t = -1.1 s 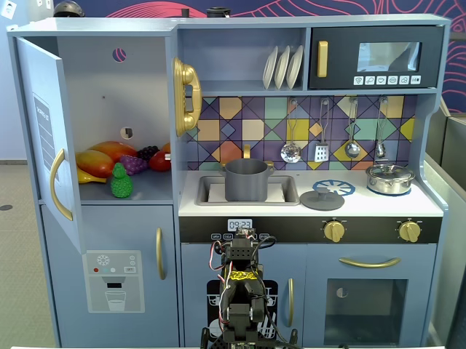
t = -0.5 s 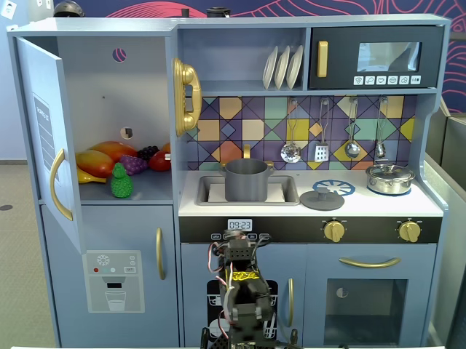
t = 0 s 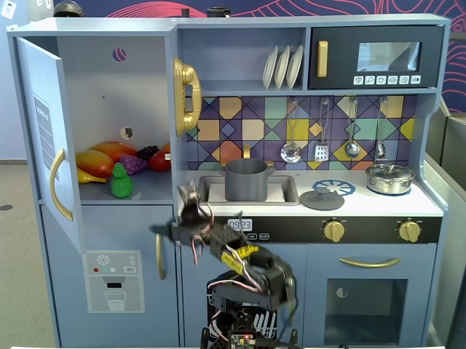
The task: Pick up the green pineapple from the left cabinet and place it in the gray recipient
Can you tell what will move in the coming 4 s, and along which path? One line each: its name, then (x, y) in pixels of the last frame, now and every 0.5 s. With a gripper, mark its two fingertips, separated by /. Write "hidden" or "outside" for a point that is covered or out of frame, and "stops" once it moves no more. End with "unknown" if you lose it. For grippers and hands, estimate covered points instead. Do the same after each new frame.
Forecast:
green toy pineapple: (121, 181) (121, 181) (121, 181) (129, 161) (136, 145) hidden hidden hidden (246, 173)
black robot gripper: (149, 229)/(152, 227) (126, 199)/(130, 196) (108, 188)/(132, 180) (114, 163)/(139, 158) (130, 145)/(156, 142) (189, 153)/(212, 152) (237, 166)/(256, 166) (240, 199)/(254, 199) (243, 231)/(252, 231)

